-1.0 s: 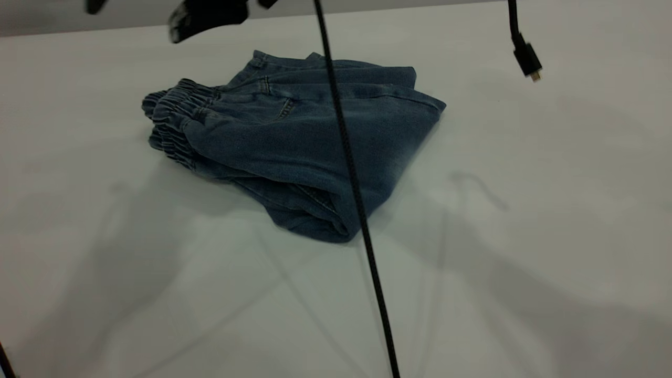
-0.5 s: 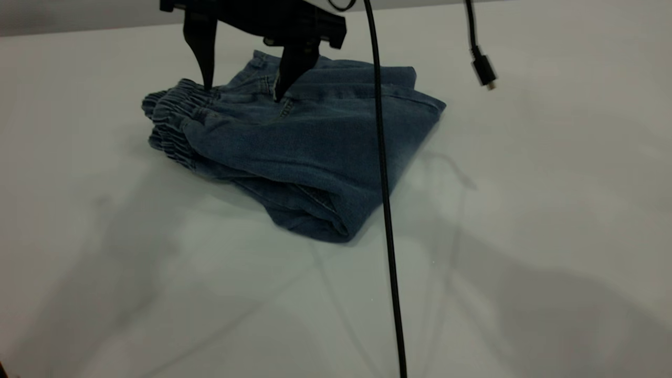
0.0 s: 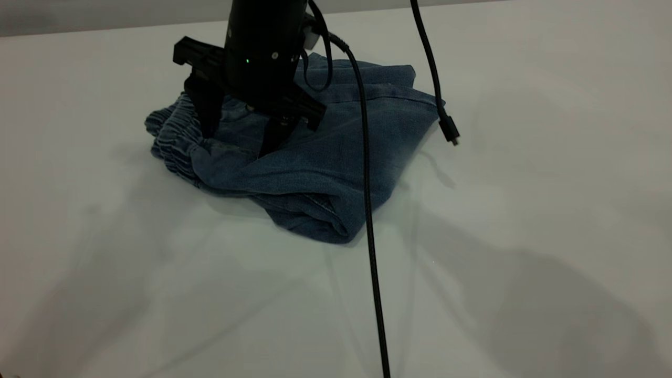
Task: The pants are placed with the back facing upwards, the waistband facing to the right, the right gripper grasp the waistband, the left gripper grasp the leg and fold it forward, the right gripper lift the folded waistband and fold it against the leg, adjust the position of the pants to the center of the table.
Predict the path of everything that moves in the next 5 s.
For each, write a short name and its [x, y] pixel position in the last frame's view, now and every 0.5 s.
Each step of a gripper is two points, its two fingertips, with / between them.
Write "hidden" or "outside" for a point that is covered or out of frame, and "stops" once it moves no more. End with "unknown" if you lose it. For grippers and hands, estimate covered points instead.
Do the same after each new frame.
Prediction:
folded blue denim pants: [303, 143] [316, 147] [328, 151] [320, 156] [303, 161] stops
black gripper: [207, 136]/[262, 156] [233, 157]/[292, 165] [258, 177]/[321, 173] [259, 192]/[322, 183] [230, 146]/[297, 135] [200, 43]/[271, 26] outside outside outside outside outside

